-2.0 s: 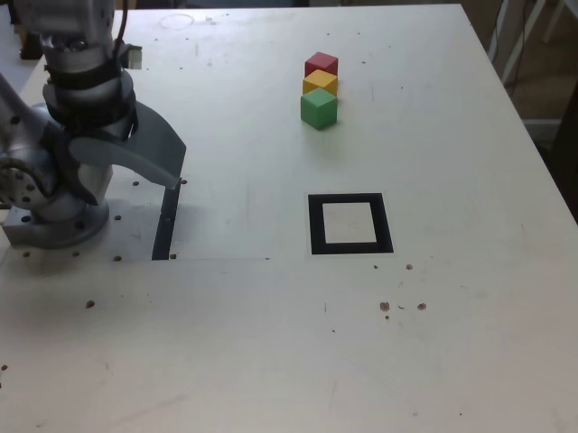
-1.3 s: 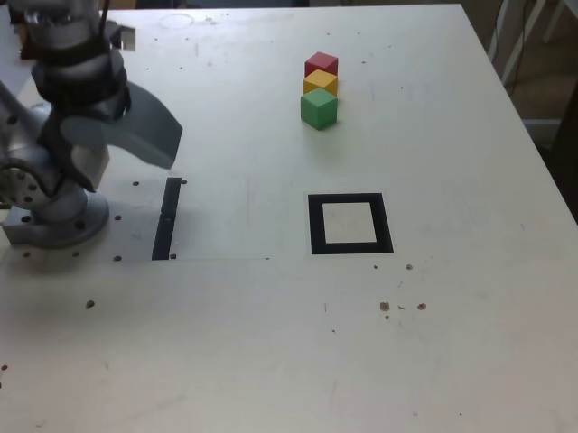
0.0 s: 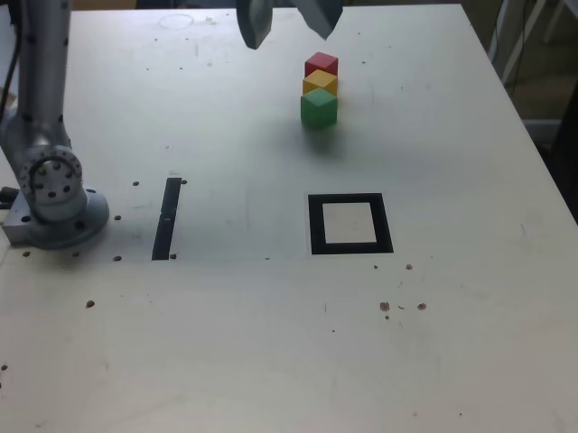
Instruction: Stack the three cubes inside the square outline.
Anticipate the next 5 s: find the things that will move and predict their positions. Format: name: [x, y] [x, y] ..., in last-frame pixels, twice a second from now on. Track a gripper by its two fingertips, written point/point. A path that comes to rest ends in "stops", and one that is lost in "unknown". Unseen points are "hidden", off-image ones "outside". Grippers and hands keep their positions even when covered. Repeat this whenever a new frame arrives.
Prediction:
red cube: [322, 70] [322, 70] [322, 70] [322, 70] [322, 70] [320, 70] [318, 70] [319, 70] [332, 23] [316, 70] [302, 156]
gripper: [333, 60]/[267, 43] [366, 28]/[306, 16] [351, 55]/[297, 38] [342, 78]/[290, 60] [340, 84]/[296, 69] [339, 90]/[305, 77] [339, 90]/[309, 79] [335, 85]/[313, 78] [349, 38]/[327, 32] [357, 68]/[331, 65] [278, 188]/[251, 181]

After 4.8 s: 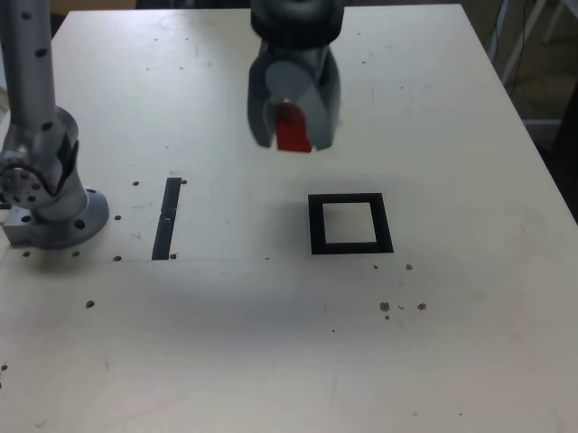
red cube: [294, 128] [312, 198] [331, 202] [344, 207] [347, 213] stops
gripper: [306, 150]/[280, 144] [325, 216]/[297, 211] [347, 216]/[322, 214] [355, 225]/[328, 224] [388, 229]/[331, 225] [382, 178]/[306, 173] [350, 62]/[280, 55] [358, 57]/[301, 28] [349, 92]/[301, 55] [342, 105]/[298, 70] [337, 111]/[296, 79]

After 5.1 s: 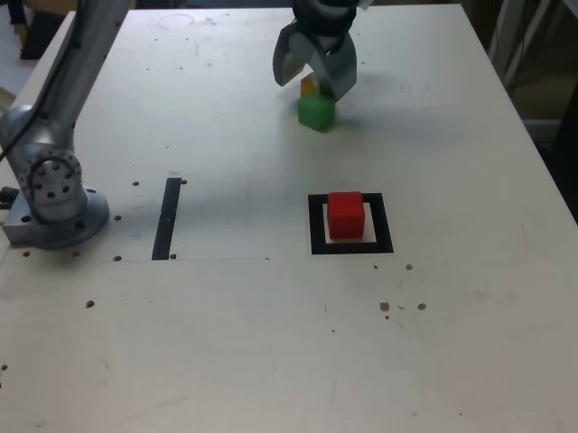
yellow cube: [318, 90] [316, 90] [312, 88] [316, 68] [319, 83] [310, 122] [328, 146] [334, 163] [335, 175] [343, 184] [351, 190]
gripper: [334, 113]/[295, 83] [328, 105]/[307, 92] [322, 99]/[308, 92] [329, 74]/[316, 68] [335, 88]/[320, 83] [310, 133]/[291, 128] [338, 151]/[319, 150] [335, 169]/[316, 168] [336, 179]/[318, 177] [345, 188]/[325, 186] [370, 197]/[334, 194]

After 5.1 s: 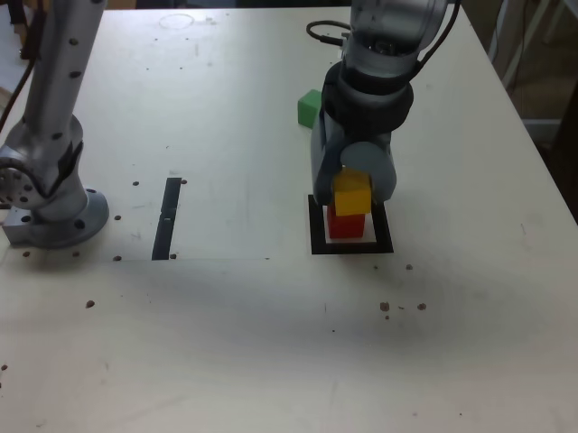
green cube: [316, 110] [316, 110] [316, 110] [316, 110] [316, 110] [316, 110] [316, 110] [314, 108] [312, 98] [298, 86] [304, 113]
gripper: [376, 196]/[334, 193] [389, 196]/[322, 188] [379, 124]/[302, 117] [309, 101]/[241, 74] [325, 118]/[271, 82] [328, 131]/[284, 100] [326, 135]/[299, 118] [314, 126]/[300, 117] [313, 102]/[302, 97] [302, 108]/[288, 102] [302, 135]/[284, 133]

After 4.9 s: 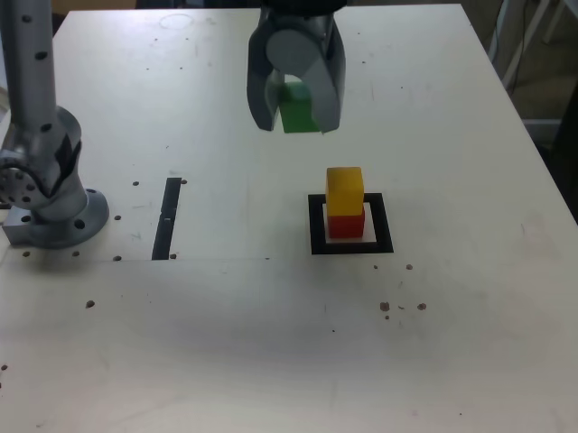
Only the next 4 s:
green cube: [301, 107] [319, 134] [335, 155] [342, 160] [346, 163] stops
gripper: [303, 126]/[286, 123] [324, 156]/[306, 154] [337, 177]/[319, 175] [347, 181]/[326, 177] [357, 180]/[330, 175] [386, 189]/[326, 177] [399, 181]/[315, 164] [350, 121]/[255, 111] [217, 143]/[125, 131]

